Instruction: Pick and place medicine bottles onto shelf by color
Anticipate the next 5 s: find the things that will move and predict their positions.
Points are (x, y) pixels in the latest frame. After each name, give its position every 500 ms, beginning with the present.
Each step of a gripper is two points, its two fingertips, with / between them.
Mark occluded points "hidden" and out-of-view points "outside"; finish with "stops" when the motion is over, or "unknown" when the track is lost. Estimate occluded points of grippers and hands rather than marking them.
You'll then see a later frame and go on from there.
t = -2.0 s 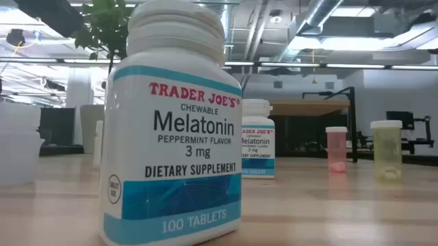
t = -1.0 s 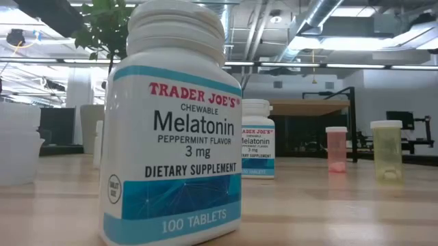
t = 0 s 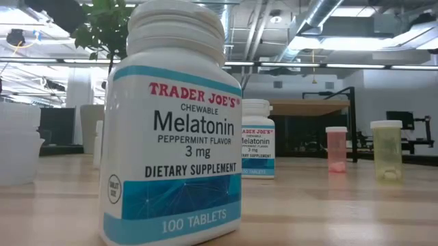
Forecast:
robot's left gripper: (91, 30)/(91, 30) (103, 13)/(103, 13) (106, 13)/(106, 13) (112, 13)/(111, 11) (143, 13)/(140, 2) (160, 28)/(157, 20) (168, 50)/(165, 44) (174, 72)/(173, 68) stops
robot's right gripper: outside outside outside outside outside (328, 33)/(318, 47) (346, 77)/(332, 89) (345, 123)/(332, 128) (339, 139)/(326, 142) (333, 141)/(322, 144) (331, 140)/(327, 142)

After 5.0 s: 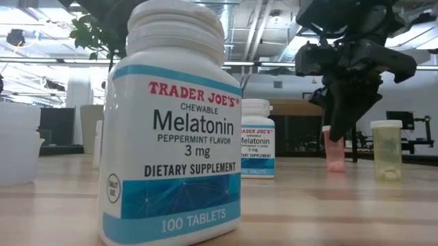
pink pill bottle: (334, 148) (310, 62) (288, 54) (297, 76) (298, 93) (296, 96) stops
robot's right gripper: (331, 140)/(327, 142) (309, 53)/(301, 57) (279, 40)/(276, 42) (296, 71)/(298, 72) (292, 95)/(294, 96) (290, 95)/(294, 96) (289, 95)/(293, 96) (282, 74)/(287, 76) (304, 46)/(307, 50) (368, 1)/(366, 16) outside

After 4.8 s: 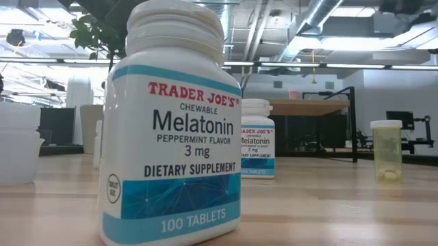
robot's right gripper: outside/(413, 2) outside outside outside outside outside outside outside outside (411, 16)/(394, 26) (317, 28)/(313, 32)

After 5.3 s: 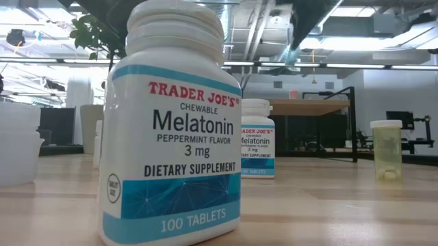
blue pill bottle: (292, 51) (295, 65) (298, 79) (301, 93) stops
robot's right gripper: (294, 49)/(293, 51) (299, 73)/(300, 75) (299, 89)/(300, 91) (301, 90)/(302, 92) (300, 89)/(303, 92) (299, 77)/(301, 81) (304, 40)/(304, 50) outside/(356, 9) outside/(428, 21) outside/(423, 70) (415, 68)/(384, 78)

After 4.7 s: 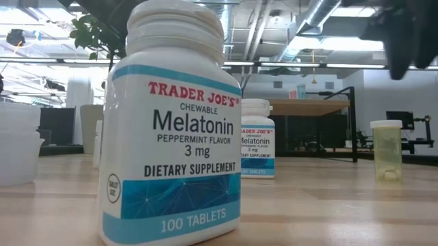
yellow pill bottle: (387, 151) (387, 151) (387, 151) (387, 151) (386, 151) (383, 150) (378, 141) (368, 118) (321, 57) (312, 61) (309, 73)
robot's right gripper: (427, 67)/(400, 79) (409, 78)/(380, 85) (419, 113)/(389, 117) (410, 125)/(383, 128) (385, 139)/(364, 139) (385, 138)/(365, 139) (385, 137)/(374, 139) (367, 102)/(358, 104) (319, 42)/(314, 45) (308, 51)/(310, 52) (303, 77)/(307, 78)

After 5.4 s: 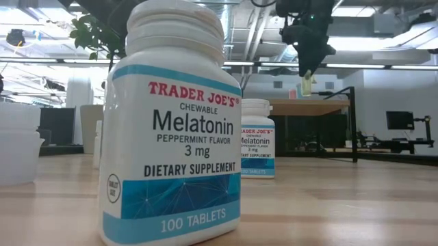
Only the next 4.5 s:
robot's left gripper: (175, 73)/(174, 70) (175, 73)/(174, 70) (175, 73)/(174, 70) (175, 73)/(174, 70) (175, 73)/(174, 70) (175, 73)/(174, 70) (175, 73)/(174, 70) (175, 73)/(174, 69) (143, 87)/(133, 78) (111, 85)/(94, 75)
robot's right gripper: (301, 77)/(305, 78) (305, 78)/(308, 79) (305, 78)/(308, 80) (302, 82)/(306, 83) (300, 82)/(307, 84) (299, 76)/(308, 79) (315, 45)/(322, 50) (358, 8)/(357, 21) (390, 28)/(385, 42) (389, 55)/(384, 65)

